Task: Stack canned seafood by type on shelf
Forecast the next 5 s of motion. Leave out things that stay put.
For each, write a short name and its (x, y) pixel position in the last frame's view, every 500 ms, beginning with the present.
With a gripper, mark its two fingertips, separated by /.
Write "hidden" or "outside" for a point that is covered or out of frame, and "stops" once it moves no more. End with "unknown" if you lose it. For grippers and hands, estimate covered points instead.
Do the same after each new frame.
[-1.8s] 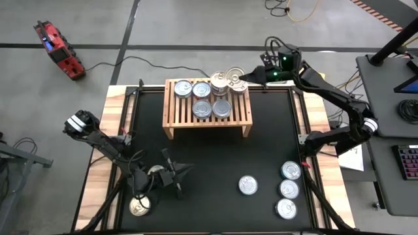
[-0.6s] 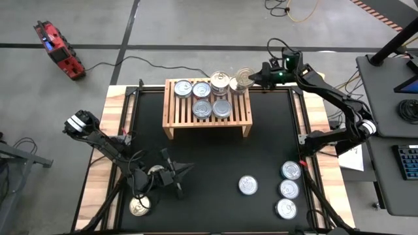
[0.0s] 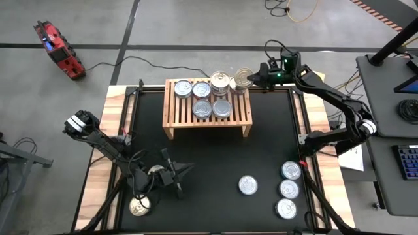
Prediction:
right gripper: (246, 78)/(248, 82) (246, 78)/(247, 82) (245, 78)/(246, 82) (244, 78)/(245, 82) (244, 78)/(245, 82) (243, 79)/(244, 82) (242, 80)/(244, 83) (243, 80)/(245, 83) (242, 82)/(245, 83) (240, 84)/(244, 85) (240, 85)/(244, 86)

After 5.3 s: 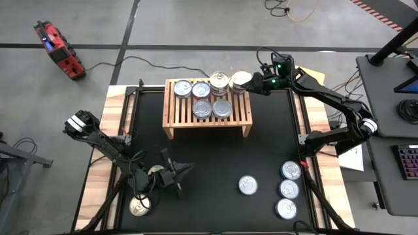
left gripper: (195, 164)/(195, 165) (195, 164)/(195, 165) (195, 164)/(195, 166) (196, 170)/(196, 171) (197, 175)/(197, 176) (198, 180)/(198, 181) (198, 181)/(198, 182) (201, 182)/(201, 184) (210, 189)/(210, 191) (213, 187)/(213, 188) (214, 185)/(214, 186)
right gripper: (240, 86)/(244, 87) (240, 86)/(245, 88) (260, 108)/(259, 116) (253, 131)/(253, 142) (247, 154)/(248, 167) (240, 178)/(242, 193) (241, 180)/(246, 192) (243, 180)/(248, 191) (243, 180)/(248, 191) (242, 179)/(247, 190) (245, 182)/(247, 189)

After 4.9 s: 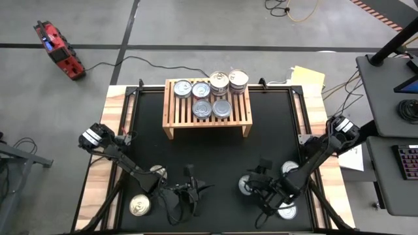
teal can with silver lid: (248, 185) (246, 185) (244, 185) (237, 185) (237, 185) (233, 184) (230, 183) (226, 183) stops
left gripper: (214, 185)/(214, 186) (213, 185)/(213, 187) (212, 186)/(212, 187) (211, 185)/(211, 187) (208, 196)/(207, 198) (207, 188)/(207, 190) (207, 180)/(207, 182) (207, 172)/(207, 174) (209, 179)/(208, 182) (212, 183)/(210, 185) (217, 183)/(214, 186)
right gripper: (244, 181)/(246, 189) (246, 182)/(248, 189) (248, 183)/(249, 188) (239, 181)/(240, 185) (242, 183)/(243, 185) (240, 182)/(241, 184) (238, 182)/(239, 184) (236, 181)/(236, 183) stops

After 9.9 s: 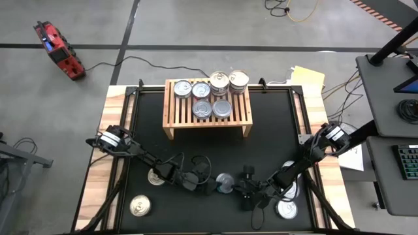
teal can with silver lid: (225, 183) (226, 181) (230, 179) (231, 180) (230, 180) (229, 180) (221, 172) (197, 146) (191, 151) (203, 159) (211, 165)
left gripper: (223, 183)/(221, 187) (224, 181)/(225, 186) (225, 177)/(228, 185) (227, 176)/(228, 185) (228, 176)/(228, 185) (227, 176)/(229, 184) (219, 169)/(222, 177) (194, 151)/(193, 144) (186, 151)/(187, 153) (198, 160)/(198, 161) (207, 166)/(207, 167)
right gripper: (231, 186)/(233, 188) (232, 185)/(233, 187) (232, 184)/(233, 186) (232, 184)/(233, 186) (232, 184)/(233, 186) (233, 183)/(234, 185) (238, 189)/(238, 191) (236, 181)/(236, 183) (229, 168)/(230, 170) (226, 167)/(227, 173) (221, 168)/(224, 174)

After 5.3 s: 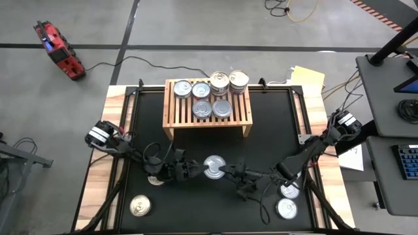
teal can with silver lid: (214, 167) (214, 166) (220, 157) (229, 156) (229, 167) (228, 168) (227, 168) (227, 168) (225, 167) (210, 157) (195, 148)
left gripper: (210, 167)/(210, 169) (210, 170)/(208, 167) (209, 174)/(210, 162) (209, 178)/(212, 162) (212, 180)/(214, 164) (217, 178)/(217, 163) (221, 175)/(223, 163) (220, 174)/(223, 165) (219, 171)/(221, 165) (205, 161)/(205, 155) (191, 151)/(189, 146)
right gripper: (218, 168)/(222, 174) (215, 167)/(218, 171) (221, 158)/(224, 162) (229, 156)/(233, 163) (229, 166)/(233, 173) (227, 166)/(232, 174) (227, 166)/(231, 174) (227, 166)/(231, 174) (228, 164)/(232, 176) (230, 164)/(234, 177) (233, 164)/(236, 178)

